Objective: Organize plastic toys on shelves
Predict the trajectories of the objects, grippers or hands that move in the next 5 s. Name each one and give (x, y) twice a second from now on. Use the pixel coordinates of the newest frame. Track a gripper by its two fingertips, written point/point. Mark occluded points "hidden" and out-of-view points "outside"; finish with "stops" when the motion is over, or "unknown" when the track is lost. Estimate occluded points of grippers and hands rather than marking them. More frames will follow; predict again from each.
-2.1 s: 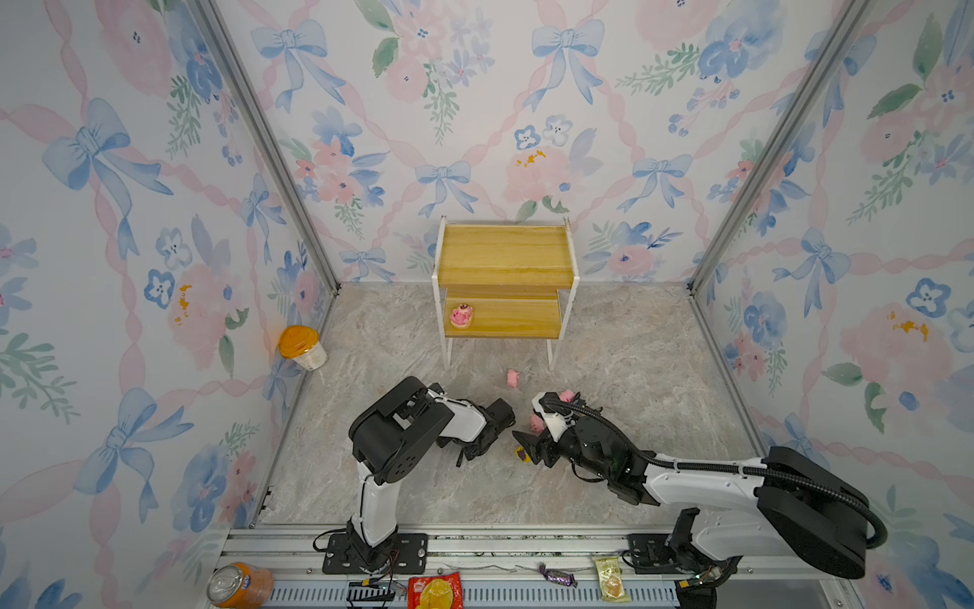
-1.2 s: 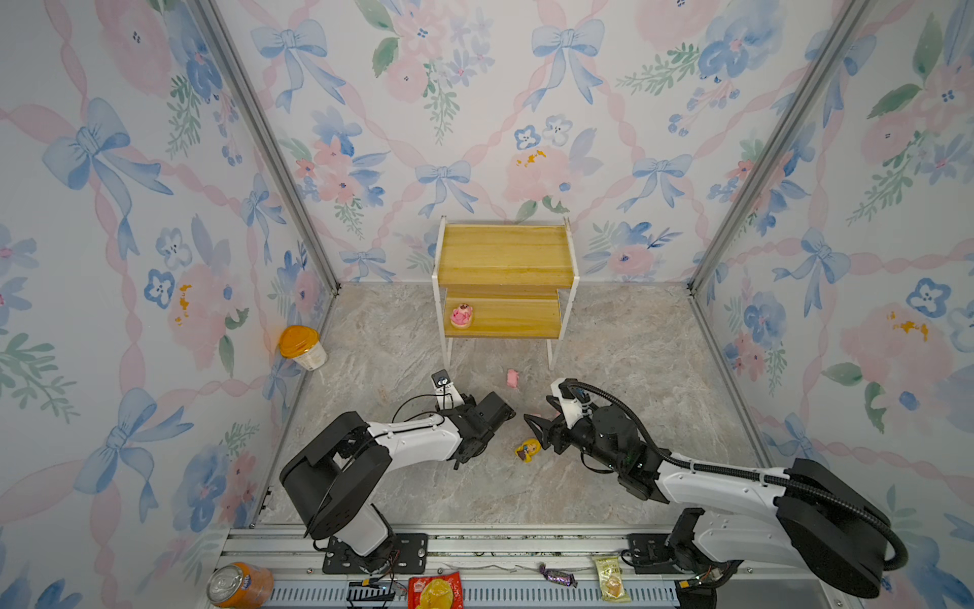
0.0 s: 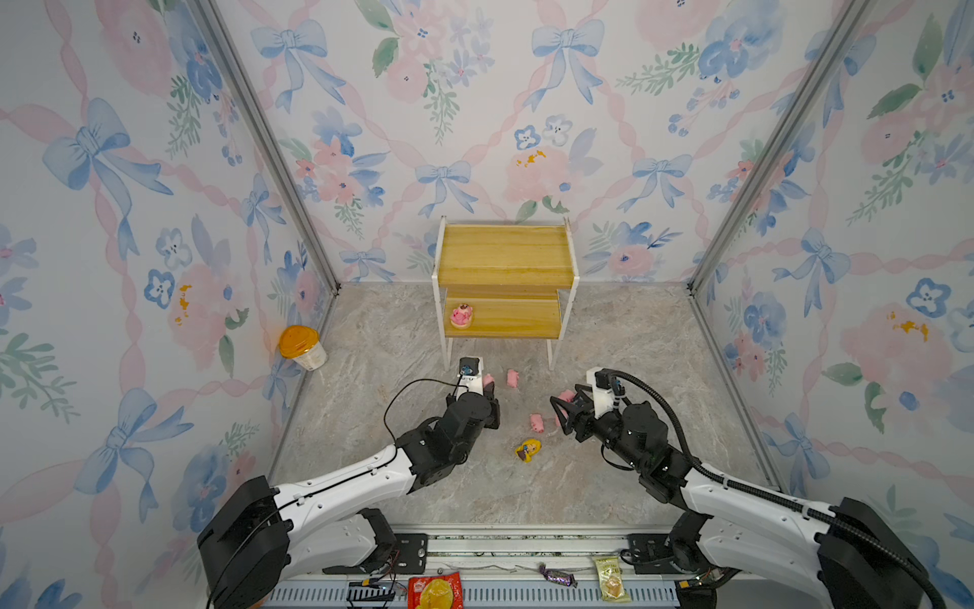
robot's left gripper: (483, 384)/(493, 385) (483, 364)/(492, 366) (495, 343)/(504, 344) (494, 332)/(502, 333) (491, 329)/(499, 330) (490, 326)/(497, 326) (489, 323)/(496, 323) stops
robot's right gripper: (552, 398)/(576, 387) (543, 413)/(566, 396) stops

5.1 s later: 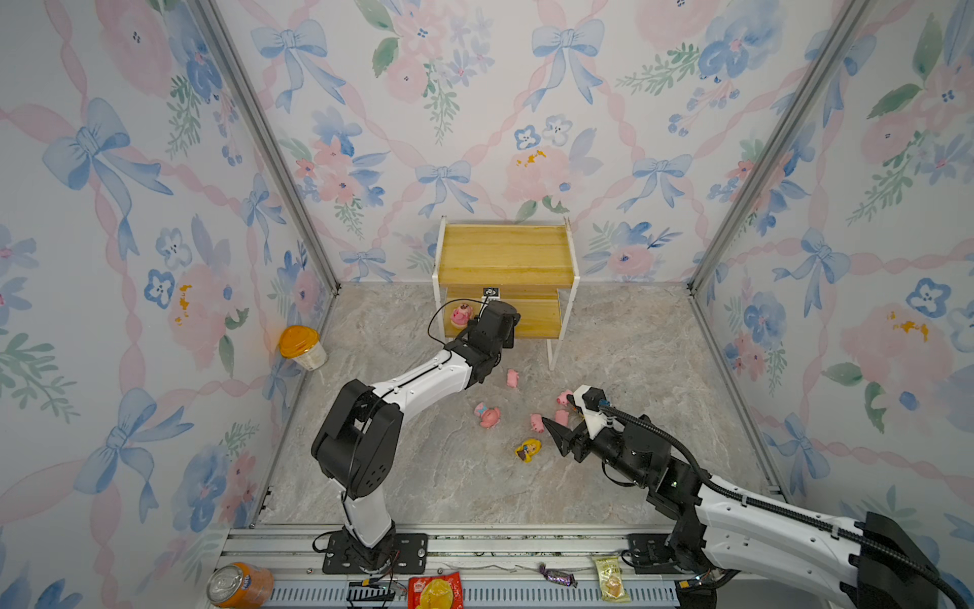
robot's left gripper: (488, 318)/(501, 319) (488, 318)/(504, 319) (492, 321)/(516, 324) (490, 322)/(517, 325) (484, 319)/(515, 322) (491, 326)/(507, 328) (511, 339)/(515, 339) (531, 339)/(532, 340) (537, 334)/(538, 334) (536, 320)/(537, 320) (533, 318)/(534, 318)

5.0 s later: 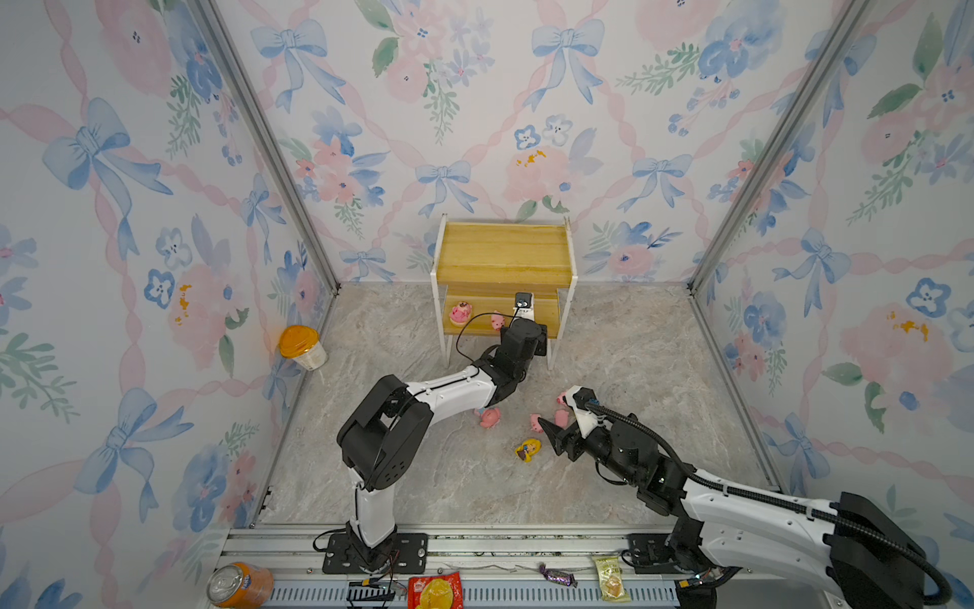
robot's left gripper: (533, 319)/(534, 319) (533, 319)/(533, 319) (527, 314)/(528, 314) (530, 309)/(531, 309) (525, 307)/(526, 307) (517, 306)/(518, 306) (506, 305)/(507, 304) (504, 306)/(504, 306) (501, 329)/(520, 329) (488, 366)/(515, 369) (486, 394)/(512, 396)
robot's right gripper: (539, 420)/(562, 400) (535, 419)/(558, 398) (531, 422)/(553, 401) (530, 422)/(552, 401) (529, 422)/(551, 401) (527, 424)/(549, 402) (527, 425)/(548, 403) (526, 426)/(548, 404) (526, 424)/(548, 402) (546, 416)/(571, 399) (565, 405)/(591, 401)

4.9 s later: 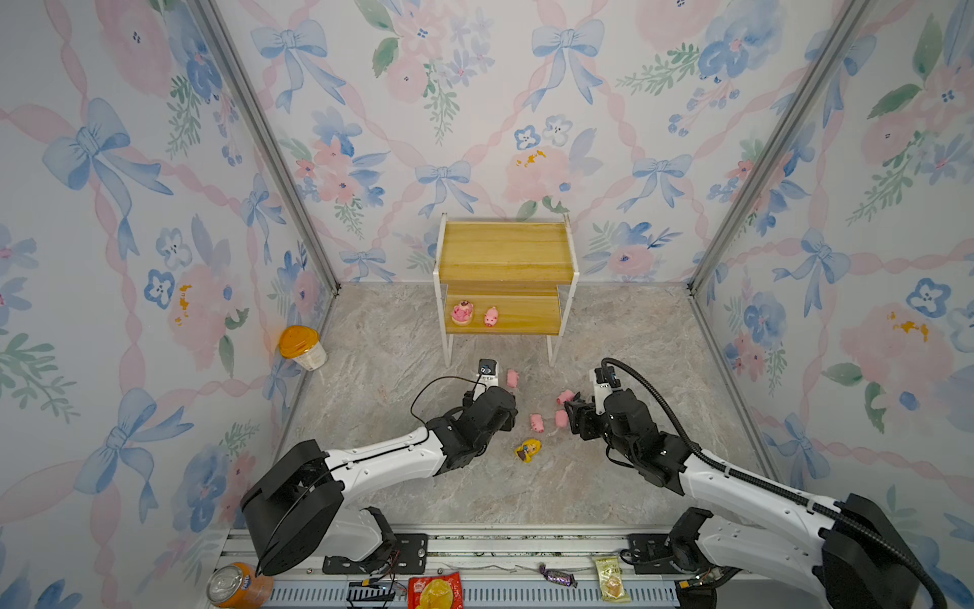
robot's left gripper: (486, 393)/(511, 396) (485, 395)/(510, 397) (428, 382)/(454, 376) (428, 383)/(454, 377) (427, 382)/(453, 375) (429, 388)/(454, 382) (465, 401)/(490, 398) (472, 394)/(497, 391) (470, 391)/(495, 388) stops
robot's right gripper: (566, 404)/(592, 399) (554, 413)/(578, 410) (547, 416)/(571, 419) (547, 416)/(570, 428) (525, 397)/(544, 413) (508, 376)/(527, 387) (543, 406)/(565, 397) (538, 406)/(552, 385) (535, 410)/(546, 391) (530, 409)/(541, 393) (537, 409)/(548, 397)

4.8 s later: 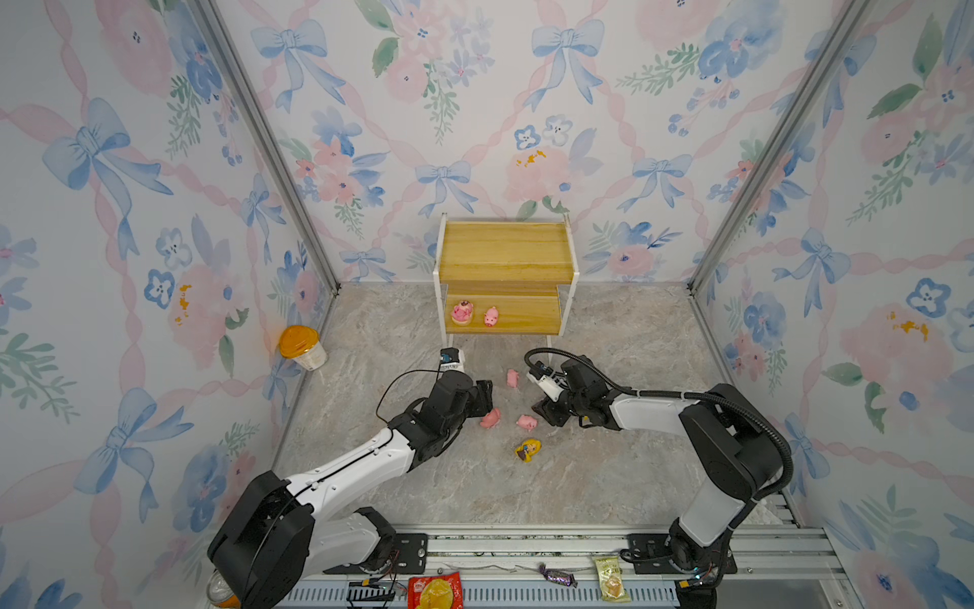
robot's left gripper: (466, 387)/(491, 384) (467, 388)/(491, 385) (466, 388)/(490, 386) (464, 389)/(488, 386) (462, 388)/(486, 385) (456, 384)/(480, 381) (448, 393)/(472, 389) stops
robot's right gripper: (533, 409)/(545, 394) (539, 406)/(548, 397) (518, 387)/(533, 384) (516, 390)/(537, 388) (516, 391)/(528, 389) (516, 375)/(527, 372) (505, 341)/(516, 338) (509, 325)/(521, 323) (505, 318)/(517, 316) (499, 312)/(511, 310) (496, 307)/(514, 305)

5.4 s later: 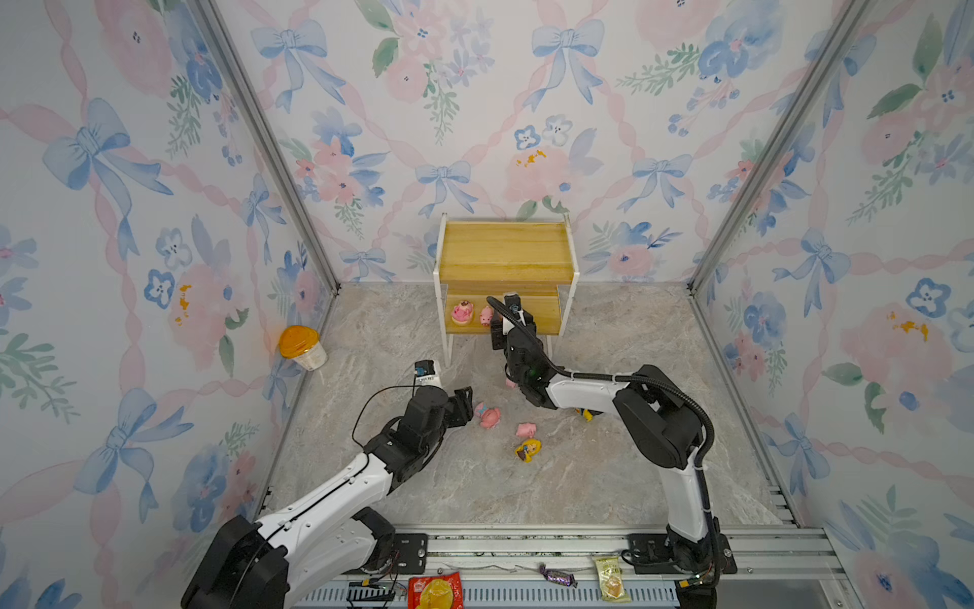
robot's left gripper: (446, 395)/(470, 390) (446, 397)/(470, 392) (446, 397)/(470, 392) (445, 400)/(469, 396) (449, 408)/(472, 404) (458, 417)/(482, 415) (473, 414)/(497, 413) stops
robot's right gripper: (496, 309)/(518, 306) (496, 308)/(523, 304) (497, 305)/(526, 301) (496, 316)/(527, 310) (527, 357)/(555, 348) (534, 395)/(558, 386) (553, 405)/(573, 400) (529, 435)/(548, 428) (520, 430)/(532, 426) (522, 413)/(531, 415) (521, 409)/(533, 411)

